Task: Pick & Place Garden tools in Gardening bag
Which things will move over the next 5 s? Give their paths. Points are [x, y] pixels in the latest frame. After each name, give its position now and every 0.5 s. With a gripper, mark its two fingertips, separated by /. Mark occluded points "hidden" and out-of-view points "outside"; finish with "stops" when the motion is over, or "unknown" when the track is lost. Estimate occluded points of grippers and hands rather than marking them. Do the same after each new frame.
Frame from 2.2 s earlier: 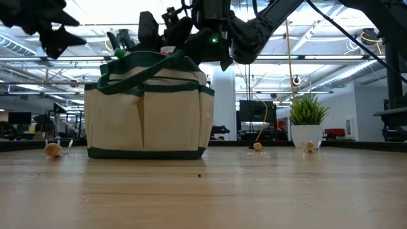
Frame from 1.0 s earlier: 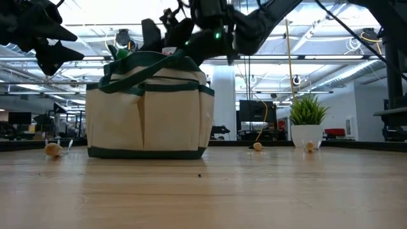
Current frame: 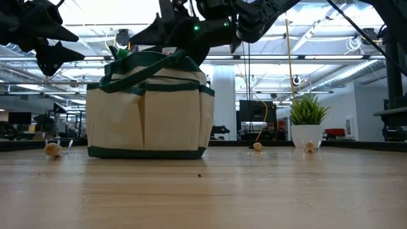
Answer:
dark green pruning shears: [126, 70] [126, 70] [126, 70] [126, 70] [126, 70] [124, 73] [122, 76] [121, 80] [121, 84] hidden hidden
robot's left gripper: [85, 59]/[79, 42] [85, 59]/[79, 42] [86, 59]/[81, 42] [87, 57]/[82, 40] [88, 54]/[83, 36] [88, 54]/[82, 36] [88, 58]/[83, 40] [98, 75]/[95, 60] [103, 82]/[104, 68] [102, 84]/[103, 70] [104, 85]/[107, 72]
robot's right gripper: [135, 41]/[142, 53] [137, 42]/[143, 55] [131, 51]/[137, 64] [131, 48]/[137, 62] [126, 61]/[132, 73] [126, 60]/[129, 66] [126, 59]/[130, 68] [131, 71]/[134, 77] [128, 70]/[129, 73] [126, 70]/[126, 70] [126, 68]/[126, 68]

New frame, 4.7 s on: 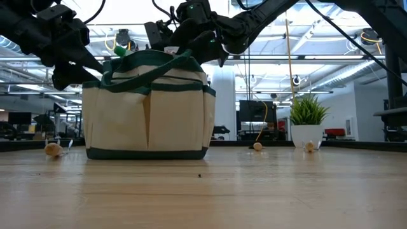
dark green pruning shears: hidden hidden [97, 124] [98, 136] [99, 139] [99, 141] [99, 141] [99, 137] hidden [128, 45] [132, 45]
robot's left gripper: [102, 84]/[103, 70] [108, 80]/[112, 68] [109, 79]/[113, 65] [97, 86]/[102, 72] [96, 81]/[88, 77] [103, 94]/[98, 97] [110, 96]/[102, 102] [118, 106]/[116, 109] [122, 84]/[121, 87] [111, 63]/[110, 65] [100, 54]/[97, 55]
robot's right gripper: [126, 70]/[126, 70] [126, 68]/[126, 68] [126, 67]/[126, 67] [126, 67]/[126, 67] [126, 68]/[126, 68] [127, 69]/[127, 69] [128, 69]/[128, 69] [128, 65]/[128, 65] [128, 64]/[128, 64] [150, 54]/[150, 54] [190, 40]/[190, 40]

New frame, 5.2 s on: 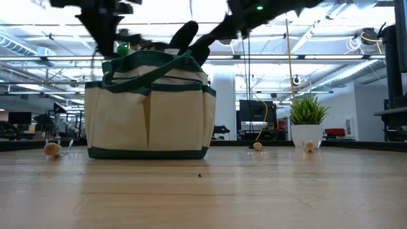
dark green pruning shears: [135, 45] [148, 37] [148, 21] [148, 5] [130, 13] [113, 24] [113, 27] [114, 38] [117, 59] [120, 68] [121, 73]
robot's left gripper: [106, 53]/[103, 54] [127, 44]/[126, 44] outside/[146, 3] outside [124, 1]/[120, 5] [115, 9]/[112, 14] [115, 11]/[112, 15] [119, 27]/[116, 30] [123, 39]/[115, 45] [127, 24]/[117, 35] outside/[106, 13]
robot's right gripper: [210, 38]/[210, 38] [239, 42]/[239, 42] [241, 41]/[241, 41] [241, 41]/[241, 41] [240, 38]/[240, 38] [243, 41]/[243, 41] [243, 41]/[243, 41] [242, 40]/[242, 40] stops

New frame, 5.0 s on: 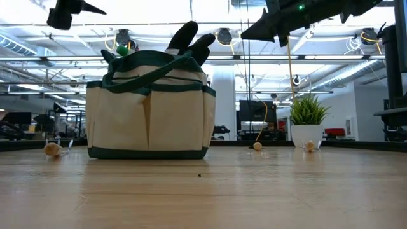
dark green pruning shears: [121, 73] [121, 73] [121, 73] [121, 73] [121, 73] [121, 74] [132, 70] [140, 70] [141, 76] hidden hidden
black gardening gloves: [188, 52] [188, 52] [188, 52] [188, 52] [188, 52] [188, 52] [186, 56] [186, 60] stops
robot's left gripper: outside/[106, 13] [106, 14]/[110, 9] [97, 37]/[105, 25] [99, 54]/[111, 43] [104, 61]/[117, 52] [110, 72]/[123, 65] [123, 66]/[127, 64] [132, 66]/[134, 65] [132, 65]/[134, 63] [127, 52]/[133, 47] [105, 61]/[112, 59]
robot's right gripper: [241, 38]/[241, 38] [241, 38]/[241, 38] [241, 33]/[241, 33] [240, 29]/[240, 29] stops

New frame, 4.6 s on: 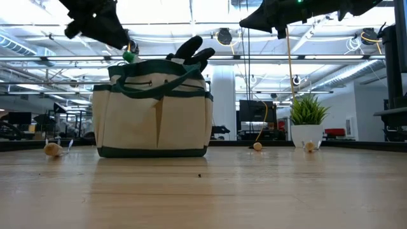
robot's left gripper: [124, 49]/[130, 45] [104, 65]/[111, 64] [120, 82]/[126, 81] [136, 107]/[140, 105] [139, 119]/[140, 118] [136, 135]/[135, 136] [131, 150]/[129, 153] [129, 150]/[129, 151] [119, 111]/[120, 113] [131, 72]/[133, 71] outside

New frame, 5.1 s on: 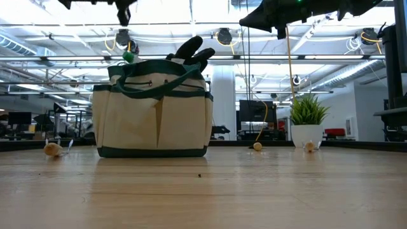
wooden-handled trowel: hidden hidden hidden hidden hidden [200, 8] [199, 9] [199, 9] [201, 18] [197, 20] [174, 14]
robot's left gripper: outside outside outside outside outside [202, 9]/[204, 5] [198, 16]/[201, 13] [198, 16]/[201, 13] [195, 20]/[199, 15] [147, 26]/[152, 17] [121, 28]/[125, 18]
robot's right gripper: [240, 24]/[240, 24] [240, 25]/[240, 25] [240, 25]/[240, 25] [235, 8]/[235, 8] outside outside outside/[198, 1] outside/[196, 1] outside/[195, 3] outside outside

